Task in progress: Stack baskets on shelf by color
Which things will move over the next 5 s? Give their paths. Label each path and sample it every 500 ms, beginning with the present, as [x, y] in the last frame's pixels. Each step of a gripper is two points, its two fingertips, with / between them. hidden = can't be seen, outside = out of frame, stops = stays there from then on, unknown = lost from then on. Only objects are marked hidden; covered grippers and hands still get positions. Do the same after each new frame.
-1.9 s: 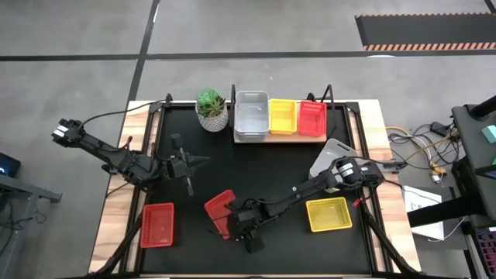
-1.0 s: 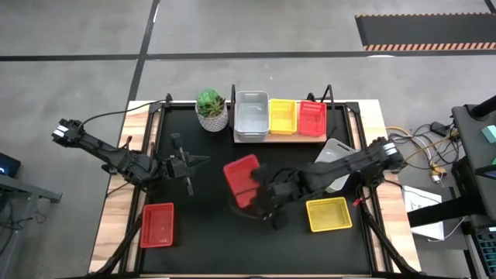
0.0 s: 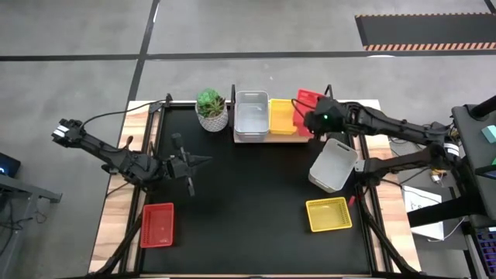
left gripper: [213, 157]/[213, 160] [215, 159]/[215, 161] [215, 158]/[215, 161] [215, 159]/[215, 161] [215, 159]/[215, 162] [215, 160]/[215, 162] [216, 160]/[216, 162] [216, 160]/[216, 163] [221, 164]/[221, 166] [231, 175]/[231, 177] [237, 188]/[237, 190]
right gripper: [316, 112]/[319, 112] [321, 114]/[325, 114] [321, 115]/[324, 115] [319, 116]/[324, 116] [318, 118]/[325, 118] [317, 120]/[324, 120] [315, 122]/[323, 122] [313, 124]/[321, 123] [306, 147]/[313, 143] [301, 175]/[307, 168] [305, 195]/[310, 191]

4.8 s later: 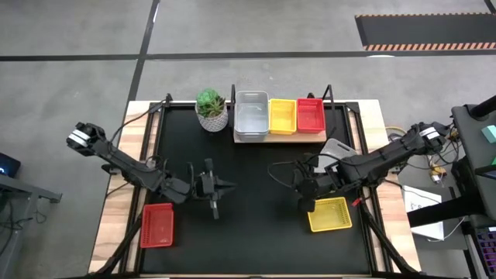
yellow plastic basket: [329, 215] [329, 215] [329, 215] [325, 212] [285, 191] [284, 190] [284, 191] [286, 179] [287, 152] [288, 124] [288, 107]
left gripper: [237, 184]/[237, 187] [238, 194]/[238, 196] [239, 203]/[239, 205] [239, 202]/[239, 204] [236, 201]/[236, 203] [235, 205]/[235, 207] [235, 205]/[235, 207] [233, 200]/[233, 203] [229, 190]/[230, 192] [226, 180]/[226, 182] [223, 173]/[224, 175]
right gripper: [301, 188]/[305, 181] [312, 205]/[316, 206] [323, 222]/[327, 232] [323, 222]/[324, 225] [282, 200]/[282, 202] [281, 199]/[281, 201] [284, 199]/[284, 201] [287, 187]/[287, 189] [291, 157]/[292, 159] [294, 127]/[296, 128] [296, 109]/[298, 110]

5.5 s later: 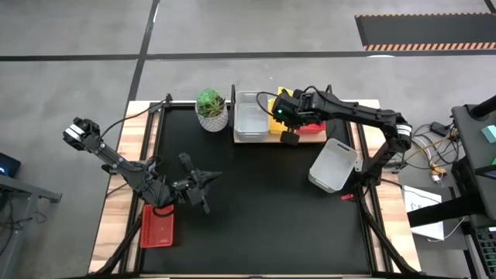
left gripper: [222, 172]/[222, 174] [222, 171]/[222, 174] [222, 171]/[222, 174] [222, 171]/[222, 174] [222, 171]/[222, 174] [222, 171]/[222, 174] [222, 171]/[222, 174] [222, 172]/[222, 174] [224, 176]/[224, 179] [227, 184]/[227, 186] [231, 189]/[231, 191]
right gripper: [295, 109]/[297, 110] [293, 111]/[295, 112] [293, 112]/[295, 113] [293, 113]/[295, 114] [293, 114]/[295, 115] [293, 114]/[296, 115] [290, 114]/[297, 115] [283, 134]/[291, 132] [278, 165]/[285, 159] [277, 195]/[281, 186] [284, 186]/[285, 175]

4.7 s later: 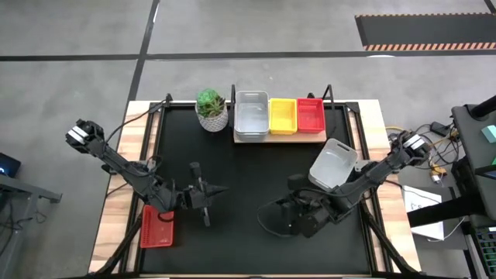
gray plastic basket: [333, 165] [333, 165] [333, 165] [333, 165] [333, 166] [328, 170] [310, 189] [296, 194] [284, 190] [270, 140] [260, 115]
left gripper: [229, 187]/[229, 189] [233, 190]/[233, 192] [233, 190]/[233, 192] [233, 190]/[233, 192] [233, 190]/[233, 192] [232, 190]/[232, 192] [238, 202]/[238, 204] [239, 202]/[239, 204] [225, 190]/[225, 193] [214, 179]/[214, 182] [211, 176]/[211, 178]
right gripper: [277, 207]/[280, 197] [288, 172]/[289, 160] [312, 177]/[315, 167] [314, 185]/[319, 176] [316, 184]/[319, 181] [314, 188]/[316, 185] [303, 211]/[305, 208] [296, 219]/[298, 216] [290, 218]/[291, 216] [270, 165]/[271, 163] [257, 138]/[257, 135]

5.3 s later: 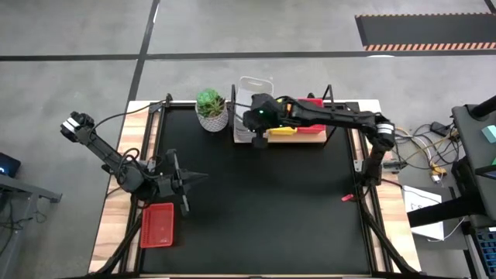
red plastic basket: [157, 225] [157, 225] [157, 225] [157, 225] [157, 225] [157, 225] [157, 225] [157, 225] [164, 222] [205, 211] [239, 204]
left gripper: [209, 174]/[209, 177] [209, 174]/[209, 177] [209, 174]/[209, 177] [213, 179]/[213, 182] [217, 196]/[215, 201] [206, 216]/[206, 227] [172, 225]/[185, 231] [167, 224]/[178, 227] [175, 224]/[178, 226] [207, 221]/[208, 224] [234, 214]/[234, 217]
right gripper: [250, 127]/[250, 125] [247, 130]/[247, 127] [246, 131]/[247, 126] [248, 149]/[250, 140] [260, 187]/[260, 176] [274, 204]/[273, 194] [277, 203]/[275, 193] [277, 203]/[275, 193] [277, 203]/[276, 193] [283, 209]/[281, 194] [287, 215]/[285, 196]

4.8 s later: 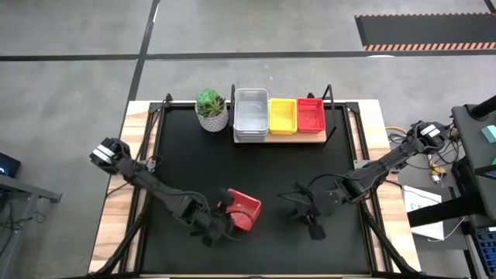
red plastic basket: [238, 208] [239, 197] [239, 197] [239, 197] [243, 194] [264, 168] [298, 116] [306, 114] [311, 113] stops
left gripper: [234, 219]/[234, 222] [235, 208]/[234, 211] [230, 202]/[230, 208] [226, 196]/[226, 206] [223, 192]/[223, 204] [224, 193]/[224, 203] [225, 193]/[225, 203] [225, 193]/[225, 203] [220, 189]/[220, 198] [207, 179]/[207, 186] [193, 169]/[193, 173]
right gripper: [288, 217]/[286, 198] [285, 212]/[284, 195] [268, 205]/[268, 192] [251, 199]/[253, 190] [244, 189]/[246, 187] [268, 162]/[270, 161] [308, 113]/[311, 113] [316, 114]/[319, 113] [318, 120]/[321, 119] [310, 135]/[312, 130] [302, 150]/[304, 142]

